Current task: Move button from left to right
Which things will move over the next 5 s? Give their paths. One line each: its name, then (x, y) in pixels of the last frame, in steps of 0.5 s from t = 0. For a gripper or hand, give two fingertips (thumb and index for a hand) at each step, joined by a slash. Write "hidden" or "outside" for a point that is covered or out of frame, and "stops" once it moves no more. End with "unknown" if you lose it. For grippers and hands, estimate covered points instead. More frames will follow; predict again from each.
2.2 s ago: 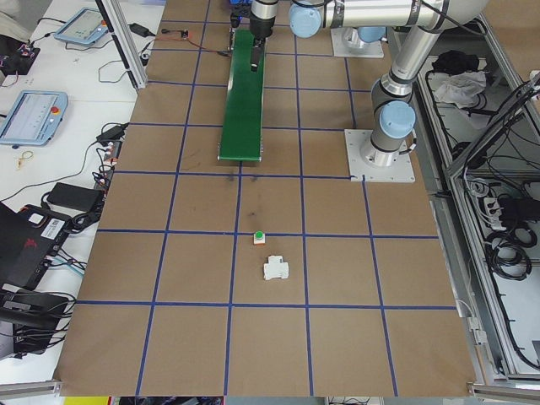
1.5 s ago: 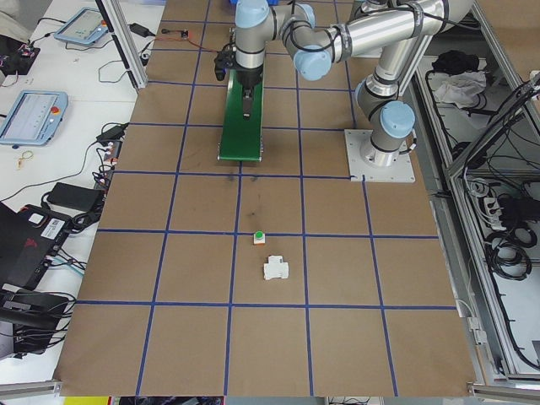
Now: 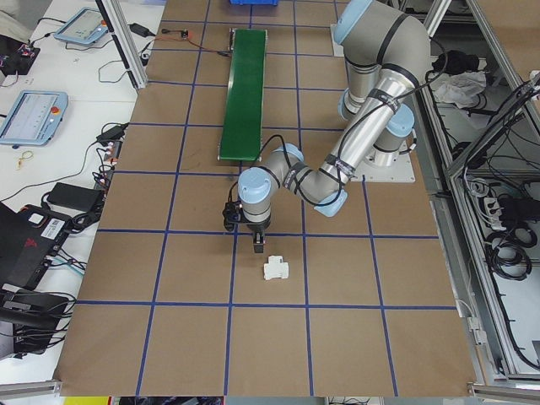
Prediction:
green push button: (259, 238) (259, 238) (259, 238) (259, 238) (256, 227) (245, 182) (238, 159) (233, 143) (231, 137) (233, 140) (235, 136)
yellow drink can: hidden hidden hidden hidden hidden (48, 35) (42, 49) (33, 69) (29, 79) stops
human hand: outside outside outside outside outside (39, 33)/(55, 31) (34, 46)/(48, 47) (28, 64)/(40, 68) (37, 64)/(47, 70) (61, 48)/(72, 52) (65, 37)/(74, 39)
robot's left gripper: (260, 250)/(259, 226) (260, 251)/(259, 226) (257, 246)/(256, 227) (258, 243)/(257, 231) (254, 240)/(254, 227) (243, 195)/(245, 183) (234, 148)/(238, 138) (229, 138)/(233, 129) (228, 147)/(231, 138) (233, 150)/(236, 141) (237, 148)/(239, 139)

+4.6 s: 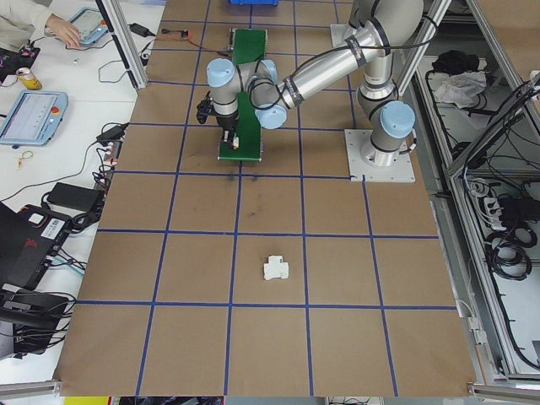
green push button: (233, 141) (236, 134) (239, 127) (242, 120) (243, 111) (244, 102) (244, 93) (245, 84) (246, 76) (247, 69) (247, 62)
human hand: (67, 44)/(78, 47) (64, 35)/(73, 36) (60, 25)/(69, 25) (57, 16)/(65, 13) outside outside outside outside outside outside (55, 13)/(62, 12)
robot's left gripper: (236, 151)/(238, 141) (237, 145)/(239, 136) (244, 108)/(249, 92) (259, 90)/(262, 74) (258, 92)/(261, 78) stops
robot's right gripper: outside outside outside outside outside outside outside outside (249, 11)/(250, 2) (246, 24)/(247, 15) (242, 36)/(244, 28)

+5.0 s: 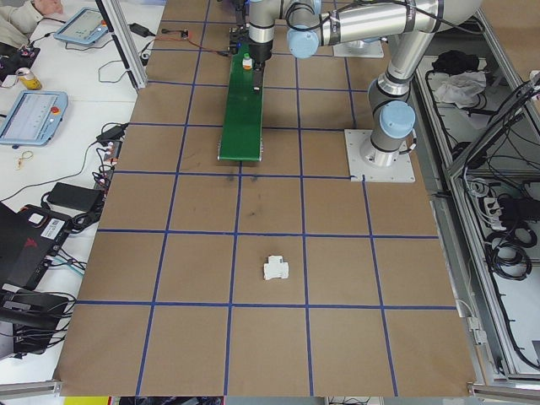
robot's right gripper: (242, 36)/(244, 28) (242, 41)/(245, 33) (245, 47)/(248, 38) (247, 44)/(248, 38) (244, 28)/(244, 28) outside outside outside outside outside outside

